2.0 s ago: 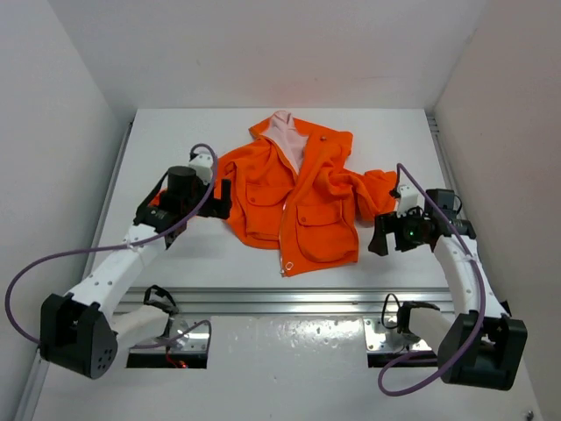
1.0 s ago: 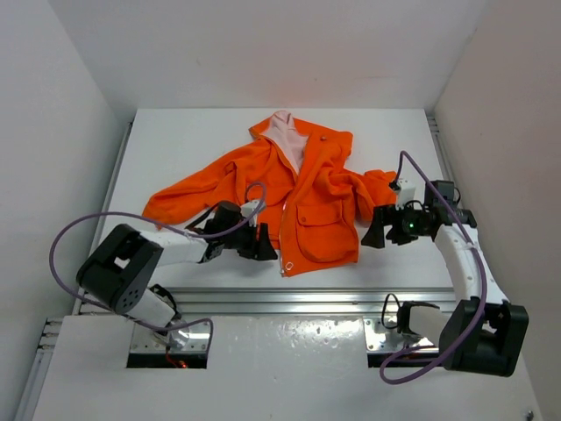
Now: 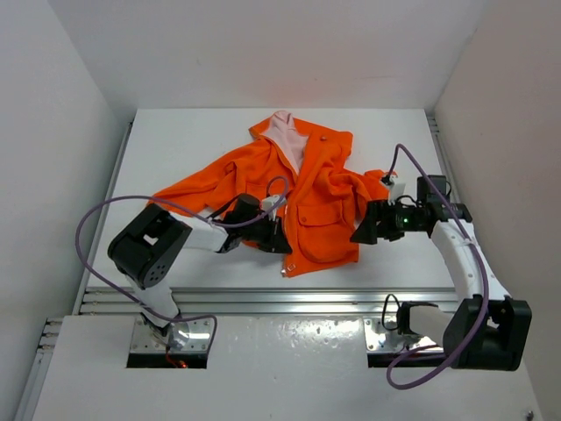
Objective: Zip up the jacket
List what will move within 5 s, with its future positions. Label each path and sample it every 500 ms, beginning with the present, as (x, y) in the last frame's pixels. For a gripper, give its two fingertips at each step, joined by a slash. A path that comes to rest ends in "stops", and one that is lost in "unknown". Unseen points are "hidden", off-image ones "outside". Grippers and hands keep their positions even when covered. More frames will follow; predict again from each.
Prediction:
robot's left gripper: (292, 251)/(292, 251) (306, 231)/(306, 231) (310, 219)/(310, 219) (316, 214)/(316, 214) (328, 214)/(328, 214) (332, 214)/(332, 214) (331, 214)/(332, 215) (285, 206)/(292, 209) (291, 224)/(306, 230) (290, 227)/(290, 227) (266, 216)/(266, 216)
robot's right gripper: (351, 238)/(369, 234) (325, 245)/(337, 240) (322, 247)/(336, 237) (320, 242)/(334, 234) (316, 238)/(328, 236) (320, 234)/(327, 234) (325, 235)/(325, 235) (346, 235)/(346, 235) (353, 233)/(353, 234) (350, 229)/(351, 230) (342, 228)/(343, 228)

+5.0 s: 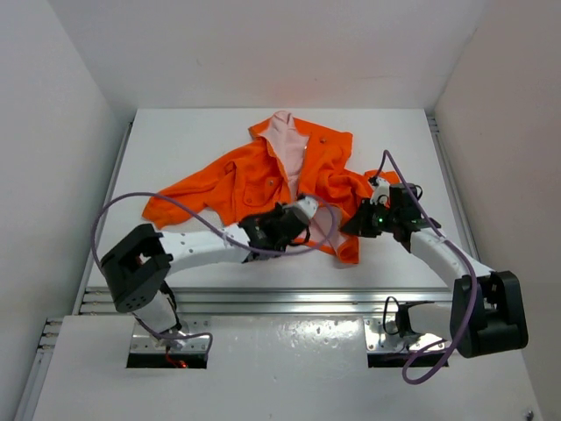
robot's left gripper: (266, 216)/(266, 216) (253, 233)/(253, 233) (231, 202)/(231, 202) (233, 218)/(233, 218) (243, 219)/(243, 219) (247, 219)/(247, 219) (237, 222)/(252, 229) (244, 228)/(260, 237) (241, 234)/(256, 241) (253, 233)/(260, 236) (240, 235)/(245, 239)
robot's right gripper: (342, 228)/(343, 228) (343, 230)/(344, 230) (337, 230)/(337, 230) (316, 230)/(316, 230) (269, 233)/(269, 233) (254, 223)/(254, 223) (259, 226)/(259, 226) (262, 227)/(263, 227) (263, 227)/(264, 227) (266, 228)/(266, 228) (286, 216)/(286, 216)

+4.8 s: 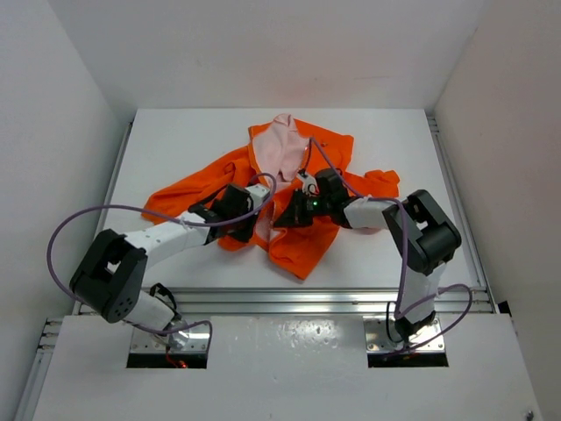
orange jacket with pink lining: (278, 193) (279, 194) (279, 194) (279, 195) (278, 198) (277, 206) (277, 213) stops
robot's left gripper: (248, 233)/(251, 234) (241, 241)/(249, 249) (242, 237)/(255, 246) (249, 240)/(256, 243) (253, 232)/(253, 233) (267, 239)/(267, 240) stops
robot's right gripper: (276, 224)/(276, 224) (295, 218)/(295, 218) (302, 219)/(303, 219) (305, 219)/(305, 219) (300, 231)/(300, 231) (292, 239)/(292, 239) (290, 245)/(290, 244) (292, 251)/(292, 251) (291, 253)/(291, 253) (286, 247)/(286, 247) (287, 249)/(287, 249)

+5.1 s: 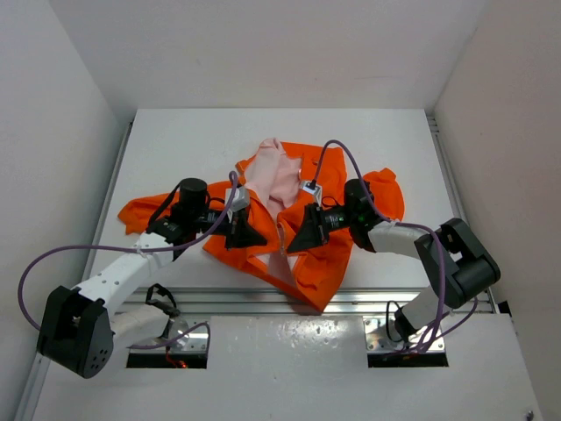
robot's left gripper: (267, 241)/(267, 241) (268, 239)/(268, 240) (268, 239)/(268, 240) (268, 240)/(268, 241) (269, 244)/(269, 245) (268, 247)/(268, 249) (273, 243)/(271, 253) (276, 242)/(276, 244) (276, 247)/(276, 248) (276, 250)/(276, 250) (274, 246)/(274, 254)

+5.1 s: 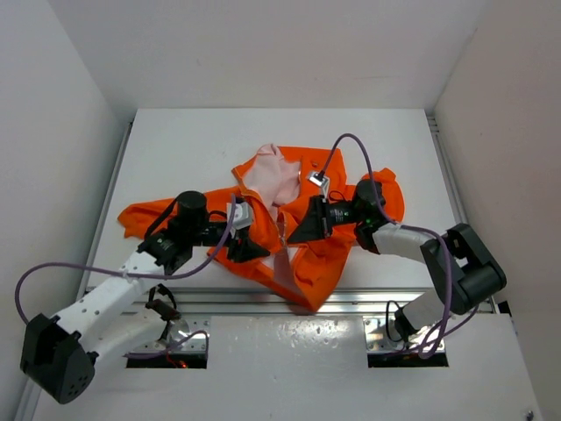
robot's left gripper: (269, 238)/(270, 253) (253, 220)/(258, 234) (275, 252)/(275, 257) (277, 247)/(279, 256) (280, 247)/(283, 255) (280, 246)/(283, 255) (282, 249)/(282, 249) (282, 254)/(282, 254) (279, 250)/(279, 250) (281, 247)/(281, 247) (281, 234)/(281, 235)
robot's right gripper: (287, 239)/(287, 239) (289, 241)/(289, 241) (287, 237)/(287, 236) (286, 234)/(286, 234) (286, 234)/(286, 234) (286, 234)/(286, 234) (285, 235)/(285, 235) (286, 240)/(286, 240) (288, 241)/(288, 241) (292, 251)/(292, 250) (293, 259)/(293, 258)

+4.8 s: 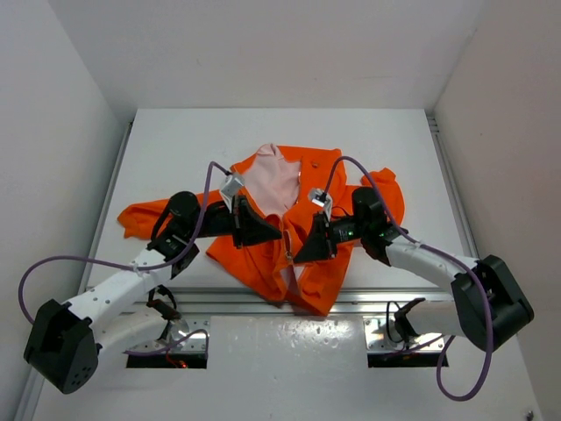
robot's left gripper: (281, 234)/(281, 234) (279, 232)/(281, 240) (272, 253)/(272, 262) (260, 229)/(265, 242) (262, 245)/(264, 256) (273, 254)/(274, 262) (264, 244)/(267, 251) (267, 243)/(270, 250) (270, 243)/(272, 249) (269, 240)/(271, 246) (268, 234)/(271, 240)
robot's right gripper: (293, 259)/(293, 259) (292, 257)/(292, 257) (290, 251)/(290, 251) (287, 243)/(287, 243) (286, 240)/(286, 241) (285, 239)/(286, 239) (282, 231)/(282, 232) (278, 222)/(278, 223) (274, 226)/(275, 226) (273, 228)/(273, 229) (272, 231)/(273, 232)

